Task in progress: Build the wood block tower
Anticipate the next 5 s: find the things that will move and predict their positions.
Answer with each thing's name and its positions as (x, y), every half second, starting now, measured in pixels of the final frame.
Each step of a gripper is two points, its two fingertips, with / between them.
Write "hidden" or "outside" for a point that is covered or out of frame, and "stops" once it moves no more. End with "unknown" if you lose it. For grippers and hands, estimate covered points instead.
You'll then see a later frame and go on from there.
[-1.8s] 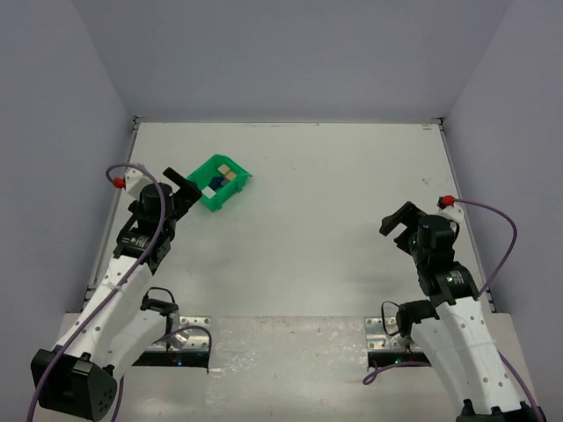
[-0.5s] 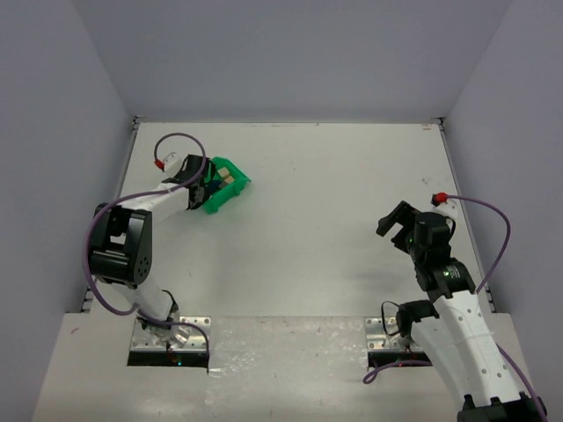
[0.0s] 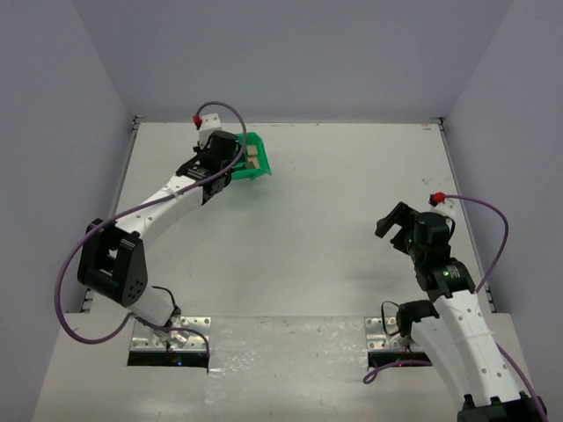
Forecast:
green plastic bin: (242, 156) (256, 160) (271, 172) (269, 179) (257, 176) (250, 182) (247, 187) (247, 193) (248, 174) (219, 160) (182, 152)
blue rectangular block: (241, 157) (248, 162) (259, 177) hidden hidden hidden hidden (285, 259) (288, 266) stops
dark olive cube: (249, 164) (257, 172) (267, 189) hidden hidden hidden hidden hidden (286, 224) stops
natural wood cube: (252, 150) (267, 159) (282, 177) hidden hidden hidden hidden (245, 219) hidden hidden (245, 219)
natural wood rectangular block: (254, 160) (263, 166) (273, 181) hidden hidden hidden hidden hidden (241, 240) stops
blue triangular block: hidden hidden hidden hidden hidden (259, 233) hidden hidden (255, 245) stops
robot's left gripper: (212, 162)/(213, 161) (227, 132)/(228, 133) (254, 150)/(254, 151) (259, 159)/(260, 161) (251, 160)/(251, 161) (252, 166)/(252, 167) (257, 176)/(257, 177) (263, 183)/(262, 184) (259, 168)/(259, 169) (163, 91)/(164, 91) (157, 165)/(158, 164)
robot's right gripper: (380, 221)/(405, 236) (379, 224)/(405, 239) (373, 228)/(399, 242) (374, 230)/(401, 245) (375, 233)/(401, 248) (375, 234)/(402, 249) (377, 235)/(403, 250) (377, 235)/(404, 250) (378, 235)/(405, 250) (375, 231)/(402, 246) (368, 230)/(394, 243)

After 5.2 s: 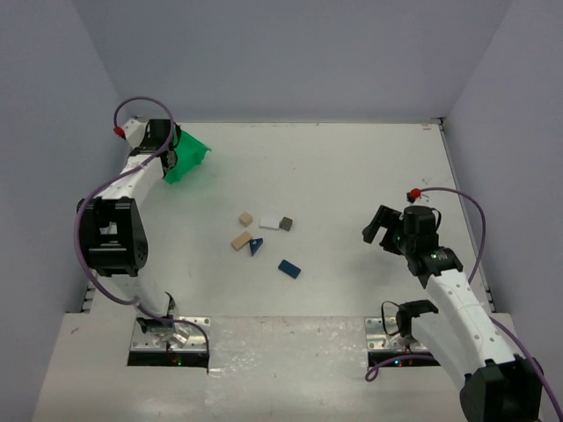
green plastic bin: (180, 156) (171, 177) stops
white rectangular block: (269, 223) (269, 223) (269, 223) (269, 223) (269, 223) hidden hidden hidden (355, 236) (355, 238) (355, 241)
robot's left gripper: (157, 168)/(158, 167) (155, 178)/(168, 166) (140, 162)/(165, 141) (174, 187)/(198, 172) (186, 191)/(210, 177) (186, 192)/(210, 178) (194, 192)/(218, 180) (200, 196)/(225, 185) stops
robot's right gripper: (364, 230)/(390, 241) (351, 234)/(377, 240) (319, 224)/(344, 214) (285, 228)/(303, 207) (267, 232)/(278, 210) (267, 228)/(269, 223) (275, 208)/(277, 201) (335, 222)/(341, 218) (347, 230)/(354, 230) (354, 242)/(361, 242) (353, 243)/(360, 244)

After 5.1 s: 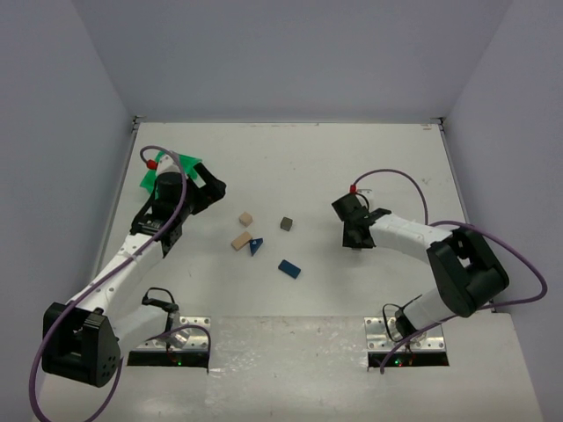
blue rectangular block: (289, 268) (289, 268) (289, 268) (289, 268) hidden (301, 259) (301, 259) hidden hidden (369, 243) (366, 241)
robot's right gripper: (352, 242)/(361, 243) (341, 226)/(371, 229) (298, 258)/(322, 241) (277, 270)/(293, 254) (287, 261)/(289, 259) (319, 242)/(321, 241) (292, 260)/(307, 253) (304, 248)/(310, 246) (373, 233)/(378, 234) (368, 240)/(374, 242) (364, 236)/(370, 237)

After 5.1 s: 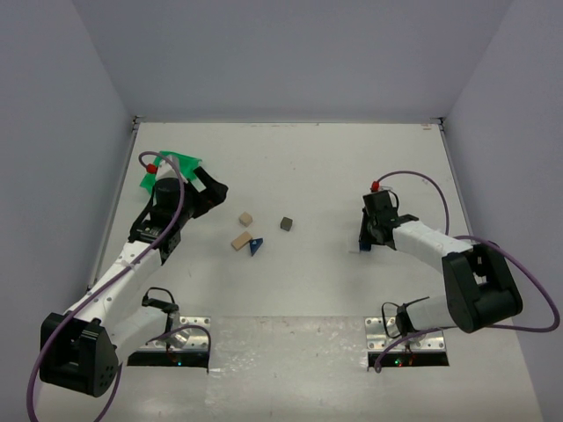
robot's right gripper: (364, 237)/(370, 238) (362, 238)/(369, 239) (359, 237)/(371, 240) (350, 233)/(378, 238) (344, 242)/(373, 244) (347, 242)/(374, 242) (350, 241)/(370, 243) (351, 242)/(368, 244) (345, 240)/(374, 244) (355, 261)/(384, 266) (354, 261)/(383, 267)

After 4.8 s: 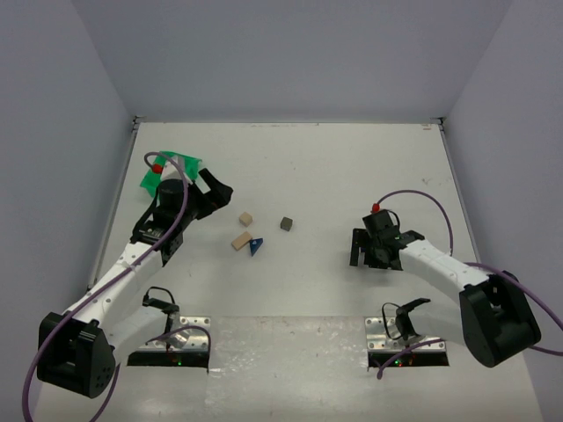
robot's left gripper: (206, 199)/(231, 189) (205, 199)/(230, 189) (205, 199)/(230, 189) (205, 199)/(230, 189) (206, 199)/(230, 189) (206, 199)/(231, 189) (207, 202)/(232, 191) (213, 188)/(238, 178) (215, 190)/(241, 181) stops
robot's right gripper: (355, 261)/(384, 266) (354, 258)/(383, 265) (356, 254)/(384, 262) (356, 253)/(385, 261) (356, 251)/(385, 259) (345, 250)/(372, 252) (337, 249)/(363, 249) (314, 233)/(339, 227) (286, 227)/(309, 214) (283, 232)/(297, 215) (284, 232)/(292, 221)

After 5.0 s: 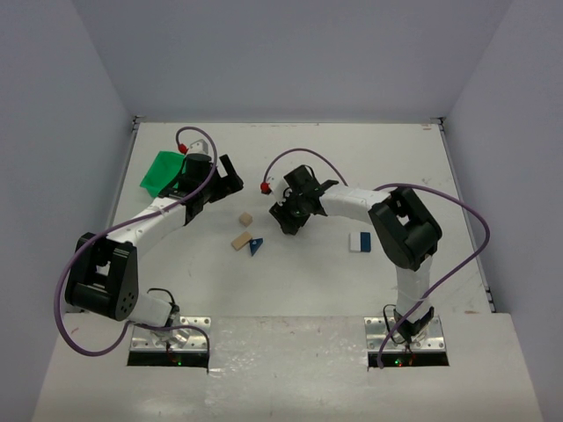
dark olive cube: (286, 224) (284, 225) (320, 216) (354, 221) (360, 237) stops
robot's right gripper: (284, 231)/(291, 222) (282, 227)/(286, 221) (318, 180)/(320, 172) (356, 224)/(357, 217) (360, 242)/(362, 236) stops

